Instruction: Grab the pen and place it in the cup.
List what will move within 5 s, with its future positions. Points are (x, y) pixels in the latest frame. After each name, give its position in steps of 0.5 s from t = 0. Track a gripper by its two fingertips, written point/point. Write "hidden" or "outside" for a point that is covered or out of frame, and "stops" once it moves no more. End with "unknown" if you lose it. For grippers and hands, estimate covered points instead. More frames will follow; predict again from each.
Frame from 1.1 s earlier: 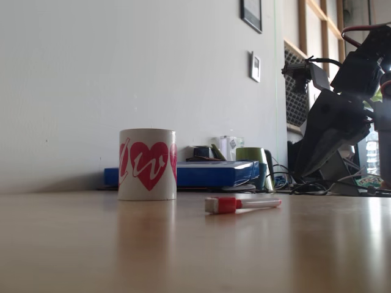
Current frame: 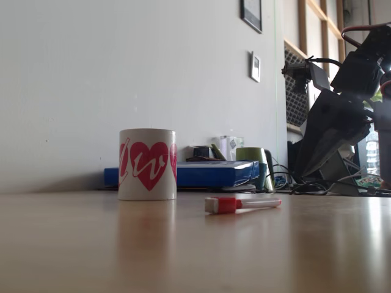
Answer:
gripper: (297, 173)/(297, 173) (297, 173)/(297, 173) (301, 177)/(301, 177) (289, 169)/(289, 169) (288, 145)/(288, 145) (295, 160)/(293, 160) (272, 166)/(265, 165) (261, 190)/(248, 186) (270, 200)/(255, 196) (274, 214)/(257, 211) (266, 216)/(250, 213)

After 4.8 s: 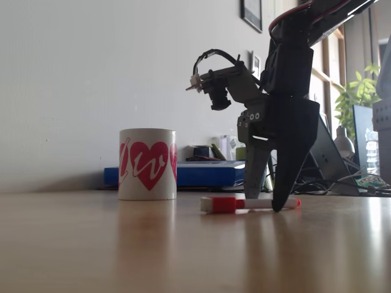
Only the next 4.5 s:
red and white marker pen: (250, 204) (250, 204) (253, 204) (238, 152) (222, 100) (181, 58) (166, 60) (160, 72) (155, 82) (150, 93)
gripper: (272, 215)/(256, 211) (262, 219)/(247, 216) (262, 217)/(259, 217) (263, 216)/(260, 216) (222, 116)/(221, 116) (178, 48)/(179, 48) (159, 63)/(161, 63) (154, 72)/(156, 73) (151, 102)/(153, 102) (145, 95)/(147, 96)

